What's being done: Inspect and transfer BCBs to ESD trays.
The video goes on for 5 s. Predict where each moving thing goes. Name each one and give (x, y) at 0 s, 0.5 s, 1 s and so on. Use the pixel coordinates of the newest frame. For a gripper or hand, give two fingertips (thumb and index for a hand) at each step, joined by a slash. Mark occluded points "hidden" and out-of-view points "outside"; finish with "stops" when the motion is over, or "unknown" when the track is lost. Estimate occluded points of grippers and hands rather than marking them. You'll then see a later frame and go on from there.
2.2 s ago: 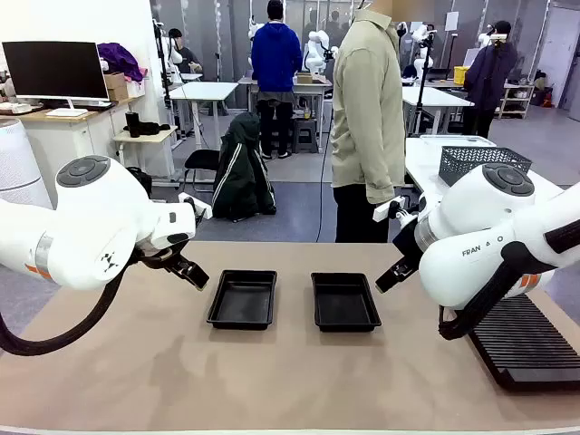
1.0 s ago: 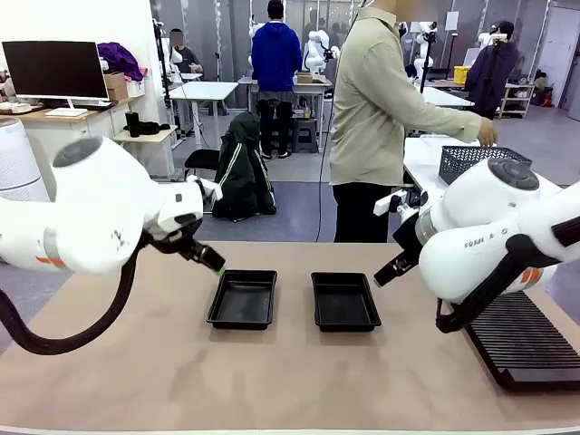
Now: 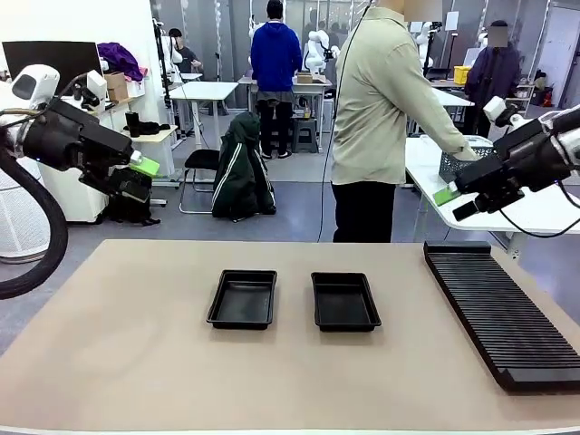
green circuit board: hidden hidden hidden (486, 124) hidden hidden (457, 115) (457, 116) (458, 120) (457, 123) (456, 124)
hand on the left: (482, 168)/(488, 172) (492, 152)/(498, 155) (497, 137)/(503, 137) (486, 123)/(492, 124) (467, 113)/(469, 120) (464, 110)/(467, 116) (446, 123)/(449, 128) (430, 131)/(432, 136) (436, 124)/(438, 129) (446, 121)/(449, 125) (449, 121)/(453, 125)
hand on the right: outside outside outside outside (457, 110)/(469, 107) (454, 109)/(468, 105) (445, 115)/(468, 104) (444, 117)/(469, 104) (444, 120)/(469, 108) (446, 121)/(459, 118) (445, 120)/(455, 121)
robot's left gripper: (157, 173)/(148, 195) (136, 170)/(137, 206) (126, 171)/(134, 212) (117, 160)/(133, 203) (118, 159)/(134, 203) (117, 161)/(134, 205) (103, 160)/(122, 205) (89, 156)/(108, 201) (79, 152)/(98, 198) (71, 150)/(91, 196) (71, 151)/(89, 198)
robot's right gripper: (455, 216)/(436, 201) (455, 220)/(450, 184) (451, 219)/(457, 176) (456, 216)/(468, 172) (456, 214)/(468, 171) (457, 215)/(469, 171) (480, 211)/(492, 168) (493, 207)/(504, 162) (507, 202)/(519, 157) (509, 202)/(520, 157) (512, 203)/(521, 160)

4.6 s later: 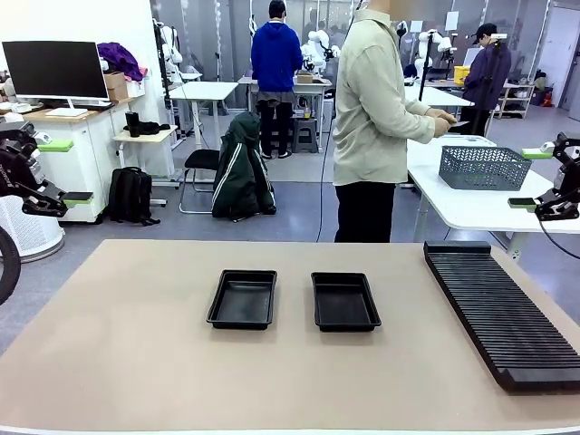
green circuit board: (457, 124) (456, 125) (455, 125) (457, 125) (463, 122) (471, 116) (475, 112) (470, 114) (464, 116) (457, 115) (450, 114)
hand on the left: (448, 121)/(451, 125) (449, 121)/(453, 125) (451, 121)/(455, 126) (455, 121)/(459, 126) (461, 120)/(466, 126) (467, 113)/(471, 121) (469, 109)/(471, 115) (467, 113)/(464, 116) (465, 117)/(459, 116) (462, 115)/(458, 113) (459, 114)/(456, 110)
hand on the right: (446, 121)/(457, 121) (445, 120)/(454, 121) (444, 120)/(452, 121) (443, 120)/(450, 121) outside outside outside outside outside outside (435, 115)/(462, 106)
robot's left gripper: (70, 149)/(90, 196) (71, 152)/(89, 198) (72, 155)/(88, 201) (64, 154)/(81, 200) (54, 152)/(72, 199) stops
robot's right gripper: (509, 202)/(520, 157) (513, 204)/(522, 160) (520, 205)/(529, 161) stops

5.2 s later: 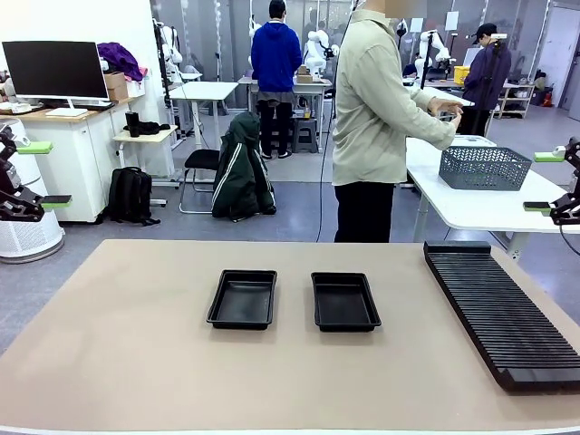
green circuit board: (449, 114) (453, 111) (455, 108) (446, 115) (420, 134) (427, 156) (475, 184) (498, 243) (498, 286) (499, 292) (499, 292)
hand on the left: (459, 113)/(456, 110) (448, 130)/(450, 134) (430, 132)/(431, 137) (436, 121)/(438, 126) (414, 137)/(414, 142) (381, 163)/(379, 169) (335, 198)/(332, 203) (311, 216)/(306, 219) (307, 217)/(302, 221) (304, 218)/(300, 221) (298, 220)/(294, 225)
hand on the right: (435, 115)/(462, 106) (442, 112)/(469, 96) (445, 111)/(471, 94) (438, 117)/(462, 107) (424, 132)/(434, 135) (434, 149)/(438, 156) (480, 171)/(485, 179) (501, 228)/(506, 235) (501, 272)/(506, 280) (502, 273)/(511, 282) (483, 239)/(494, 248)

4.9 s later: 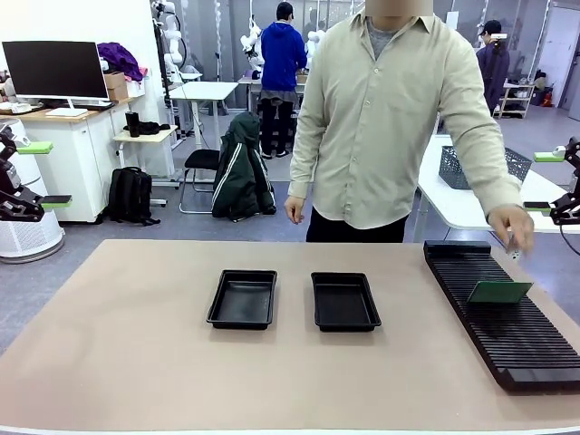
green circuit board: hidden hidden hidden hidden hidden hidden hidden hidden hidden (488, 159) (482, 139)
hand on the left: (300, 219)/(295, 224) (291, 224)/(287, 229) (295, 229)/(292, 236) (333, 220)/(330, 227) (371, 211)/(367, 218) (417, 193)/(416, 198) (468, 170)/(473, 172) (487, 165)/(493, 167) (485, 169)/(492, 173) (493, 158)/(504, 154) (489, 135)/(498, 126)
hand on the right: (504, 245)/(517, 254) (398, 218)/(402, 223) (393, 205)/(396, 207) outside outside outside outside outside outside outside (421, 134)/(419, 141)
robot's right gripper: (523, 205)/(532, 161) (524, 205)/(532, 160) (559, 196)/(559, 156) (578, 177)/(569, 157) (568, 178)/(567, 180) (560, 199)/(576, 217) (539, 217)/(560, 243) (523, 231)/(543, 258) (509, 247)/(529, 275) (501, 260)/(520, 289) (491, 267)/(508, 296)

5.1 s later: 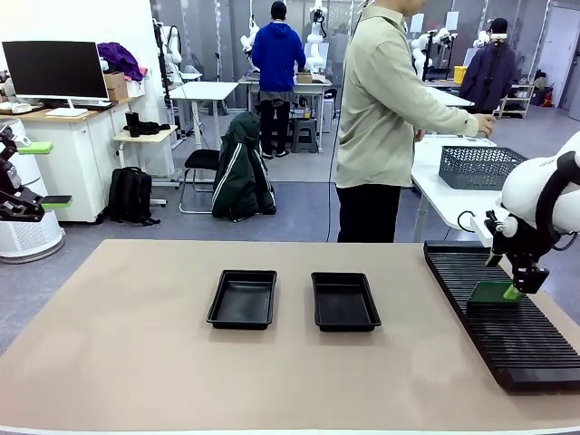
green circuit board: (480, 134) (469, 130) hidden (465, 118) (462, 116) (461, 115) (466, 115) (471, 114) stops
hand on the left: (488, 130)/(496, 121) (474, 120)/(477, 126) (472, 114)/(477, 118) (467, 115)/(473, 115) (448, 125)/(452, 127) (436, 131)/(437, 136) (448, 125)/(450, 130) (460, 118)/(463, 124) (471, 113)/(474, 119) stops
hand on the right: (421, 134)/(419, 141) outside (457, 113)/(473, 109) (452, 114)/(473, 105) (450, 116)/(472, 104) (449, 116)/(472, 103) (454, 114)/(472, 105) (459, 112)/(472, 106) (462, 110)/(471, 108) stops
robot's right gripper: (490, 267)/(507, 296) (489, 270)/(505, 299) (489, 270)/(505, 299) (489, 268)/(505, 297) (493, 278)/(503, 294) (497, 284)/(503, 294) (498, 284)/(504, 295) (500, 289)/(501, 290) (501, 288)/(501, 289) (501, 288)/(501, 288) (504, 282)/(504, 282)

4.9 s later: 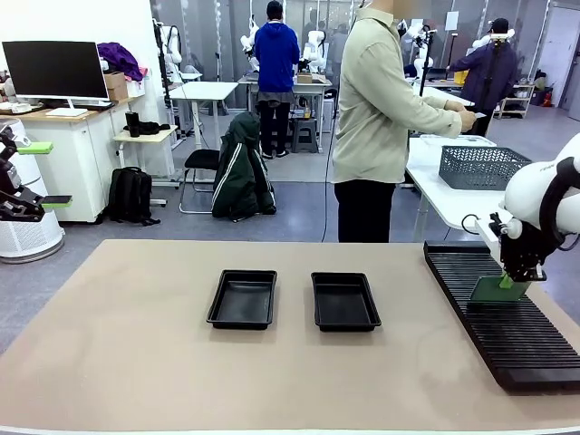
green circuit board: (501, 288) (519, 261) (535, 220) (551, 179) (561, 146) (549, 148) (537, 149) (506, 154) (431, 177) (378, 200) (334, 224)
hand on the right: (459, 110)/(468, 111) (459, 110)/(468, 111) outside outside outside outside outside (445, 114)/(454, 114) outside outside outside
robot's right gripper: (502, 285)/(503, 286) (520, 259)/(520, 259) (543, 217)/(544, 218) (566, 169)/(567, 169) (575, 139)/(576, 139) (574, 138)/(575, 139) (574, 138)/(575, 139) (503, 151)/(503, 151) (414, 170)/(414, 170) (363, 197)/(363, 197) (336, 220)/(336, 220)

